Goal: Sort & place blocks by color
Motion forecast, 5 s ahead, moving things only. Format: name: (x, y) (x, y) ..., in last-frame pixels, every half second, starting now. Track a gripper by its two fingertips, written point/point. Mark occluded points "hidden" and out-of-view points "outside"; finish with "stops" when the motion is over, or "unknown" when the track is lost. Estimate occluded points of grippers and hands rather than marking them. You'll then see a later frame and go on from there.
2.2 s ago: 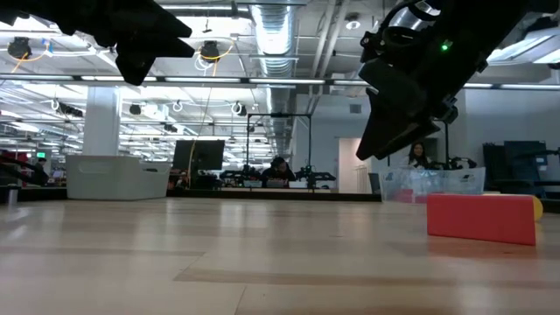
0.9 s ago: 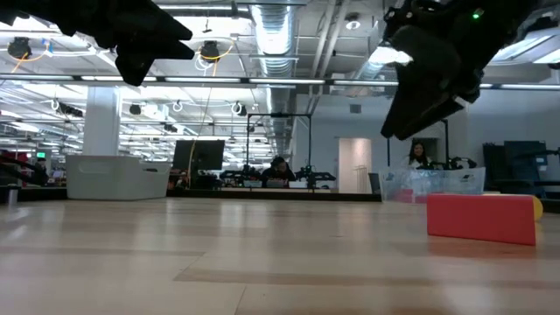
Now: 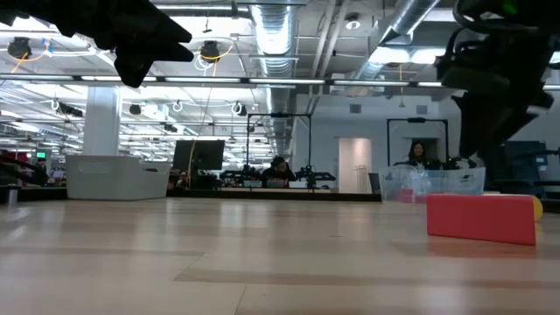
yellow cylinder block: (522, 208) (522, 208) (525, 208) (516, 208) (454, 145) (355, 40) (337, 27) (320, 13) (308, 10) (283, 32) (196, 77)
robot's left gripper: (192, 55)/(190, 40) (192, 56)/(189, 40) (192, 54)/(190, 39) (192, 54)/(190, 39) (192, 54)/(190, 39) outside outside (328, 14)/outside outside (314, 20)/(317, 7) (199, 76)/(203, 75)
robot's right gripper: (466, 156)/(484, 154) (496, 176)/(520, 176) (499, 197)/(523, 196) (512, 230)/(530, 225) (454, 170)/(463, 175) (353, 50)/(355, 64) (309, 25)/(313, 39) (304, 15)/(307, 30) (304, 11)/(307, 28) (305, 2)/(310, 35) (308, 10)/(317, 51)

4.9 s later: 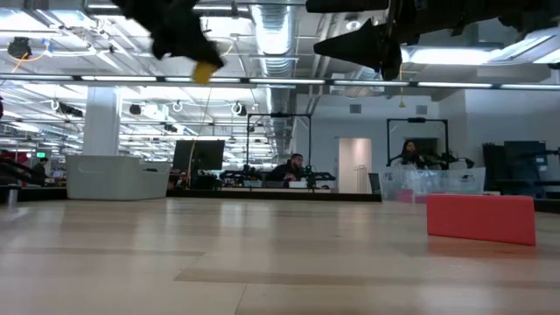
yellow cylinder block: (207, 66) (149, 122) hidden hidden hidden hidden hidden hidden hidden hidden hidden
red rectangular block: (481, 219) (481, 219) (481, 219) (481, 219) (481, 219) (481, 219) (481, 219) (481, 219) (479, 219) (477, 219) (417, 194)
robot's left gripper: (221, 66)/(225, 64) (153, 128)/(158, 128) (126, 174)/(133, 174) (126, 178)/(135, 178) (158, 153)/(166, 148) (201, 38)/(197, 19) (245, 12)/outside (350, 71)/(350, 44) (470, 169)/(484, 193) (487, 211)/(508, 243) (452, 218)/(453, 220)
robot's right gripper: (309, 9)/(316, 51) (306, 14)/(316, 54) (306, 14)/(316, 54) (307, 19)/(316, 58) (306, 28)/(317, 65) (310, 13)/(319, 52) outside/(366, 16) outside/(403, 1) outside outside/(410, 2) outside/(410, 3)

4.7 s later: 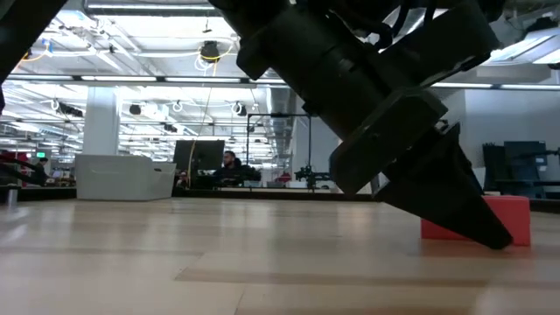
red rectangular block: (476, 220) (377, 178) (227, 73) (51, 73) hidden hidden hidden hidden hidden hidden hidden
robot's left gripper: (480, 219)/(491, 240) (391, 186)/(391, 189) (240, 89)/(236, 88) (65, 82)/(61, 80) outside outside outside outside outside outside outside
robot's right gripper: outside/(410, 3) outside/(410, 3) outside/(411, 1) outside/(412, 0) outside/(411, 2) outside/(410, 3) outside/(408, 5) outside/(396, 7) outside/(378, 20) outside/(379, 22) outside/(380, 35)

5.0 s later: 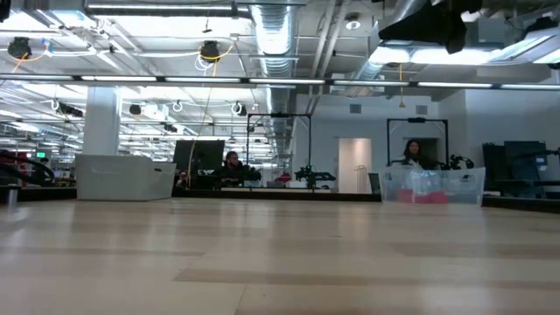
robot's right gripper: outside/(380, 35) (372, 6)/(381, 41) (369, 29)/(382, 59) (371, 36)/(378, 52) outside outside outside (430, 29)/(430, 29) (431, 37)/(431, 37) (430, 40)/(430, 40) (430, 41)/(430, 42)

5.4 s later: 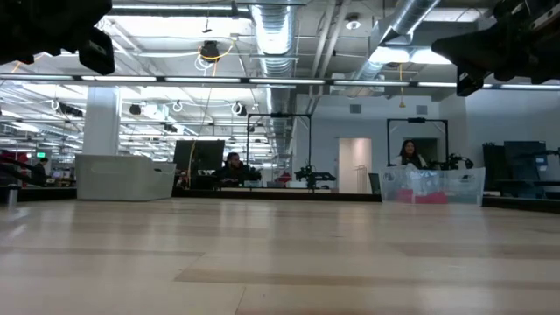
robot's left gripper: (107, 4)/(107, 4) (107, 8)/(107, 8) (107, 9)/(107, 9) (108, 14)/(107, 14) (104, 14)/(104, 14) (114, 47)/(114, 47) (116, 52)/(116, 52) stops
robot's right gripper: (433, 46)/(433, 46) (439, 43)/(439, 43) (453, 59)/(453, 59) (453, 66)/(453, 66) (453, 66)/(453, 66) (450, 69)/(449, 70) stops

